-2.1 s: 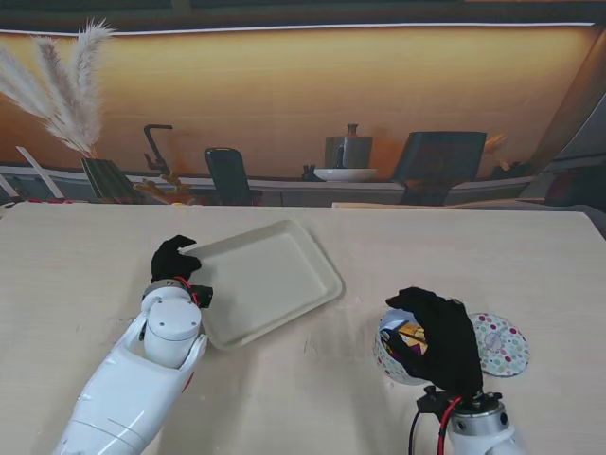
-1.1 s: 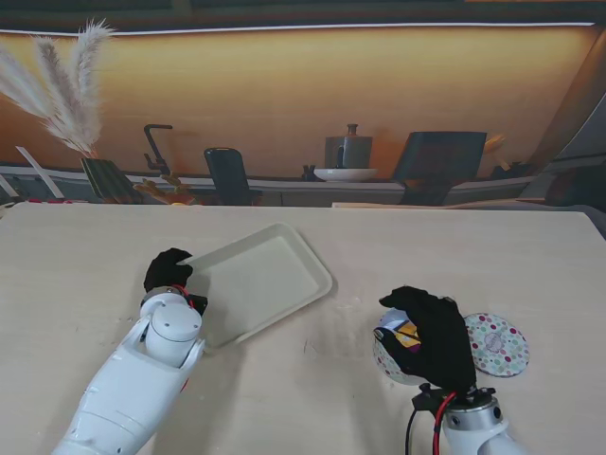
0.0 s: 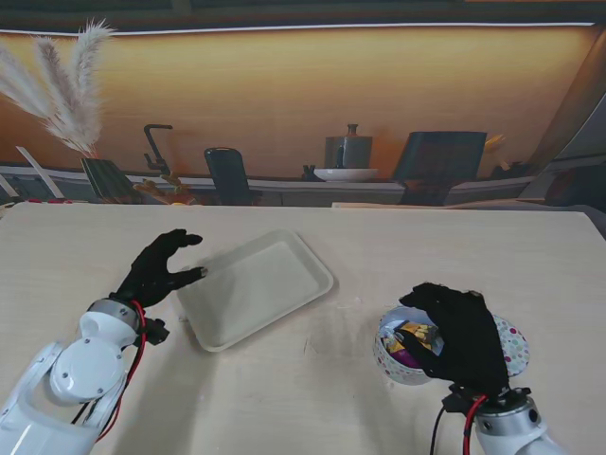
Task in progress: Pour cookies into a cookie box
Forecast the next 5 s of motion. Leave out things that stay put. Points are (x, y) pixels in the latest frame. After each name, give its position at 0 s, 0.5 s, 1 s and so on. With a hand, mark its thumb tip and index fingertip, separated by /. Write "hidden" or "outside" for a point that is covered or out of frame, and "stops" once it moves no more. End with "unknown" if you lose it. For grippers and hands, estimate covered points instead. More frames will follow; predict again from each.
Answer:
left black-gloved robot hand: (205, 272)/(200, 239) (221, 327)/(223, 286) (232, 353)/(237, 310) (232, 359)/(237, 315) (230, 363)/(236, 318) (228, 365)/(235, 320) (227, 365)/(234, 320) (225, 364)/(232, 320) (223, 364)/(230, 321) stops
right black-gloved robot hand: (397, 333)/(401, 300) (448, 334)/(451, 295) (474, 344)/(482, 298) (471, 348)/(481, 302) (467, 349)/(475, 305) (464, 351)/(471, 308) (462, 355)/(469, 310) (461, 357)/(468, 310) (465, 367)/(470, 315) (468, 373)/(470, 319) (465, 373)/(471, 318)

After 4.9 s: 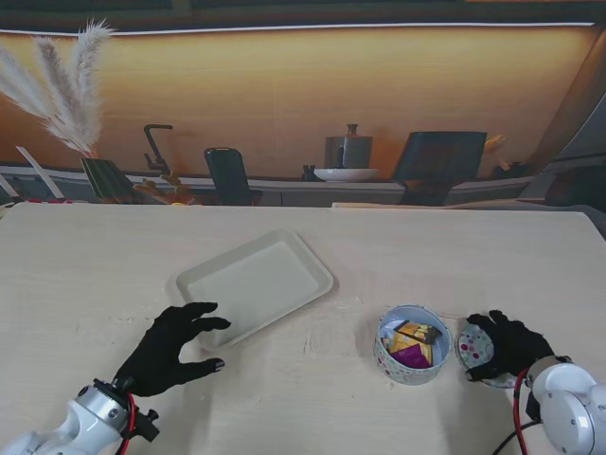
round polka-dot lid: (493, 355) (488, 353) (491, 372) (487, 373) (490, 383) (486, 386) (478, 384) (455, 384) (433, 366) (421, 349) (415, 335)
right black-gloved robot hand: (468, 374)/(469, 319) (459, 371)/(475, 314) (468, 393)/(481, 328) (474, 377)/(486, 328) (476, 375)/(487, 338) (469, 373)/(478, 348) (465, 374)/(472, 355) (454, 382)/(460, 363) (430, 356)/(434, 336) (417, 324)/(426, 307) (419, 307)/(433, 299)

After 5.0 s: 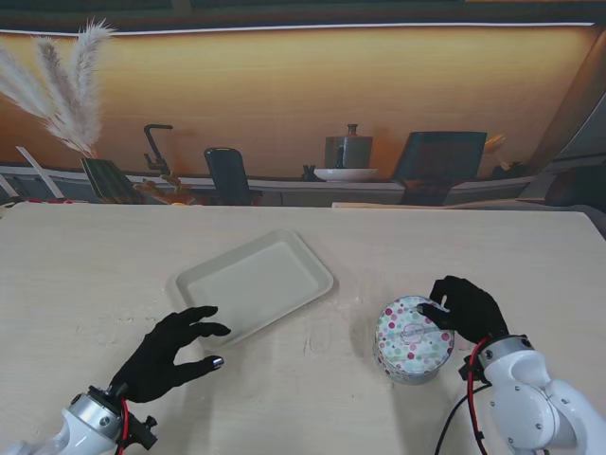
right black-gloved robot hand: (419, 307)/(433, 299) (430, 312)/(440, 305) (434, 314)/(442, 306) (432, 308)/(438, 292) (410, 317)/(413, 292) (397, 335)/(397, 307) (396, 336)/(396, 308) (398, 340)/(398, 310) (400, 344)/(400, 313) (402, 341)/(402, 307) (375, 346)/(376, 305)

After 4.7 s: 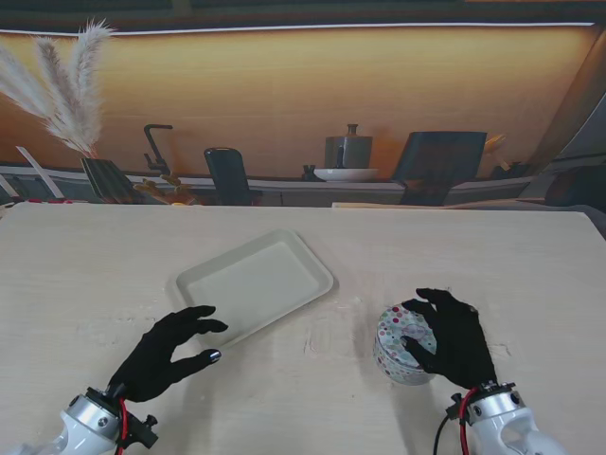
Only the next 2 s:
left black-gloved robot hand: (219, 355)/(226, 327) (221, 359)/(227, 320) (223, 361)/(228, 316) stops
right black-gloved robot hand: (402, 339)/(403, 304) (355, 351)/(356, 306) (326, 351)/(327, 302) (315, 345)/(317, 297) (317, 341)/(321, 296)

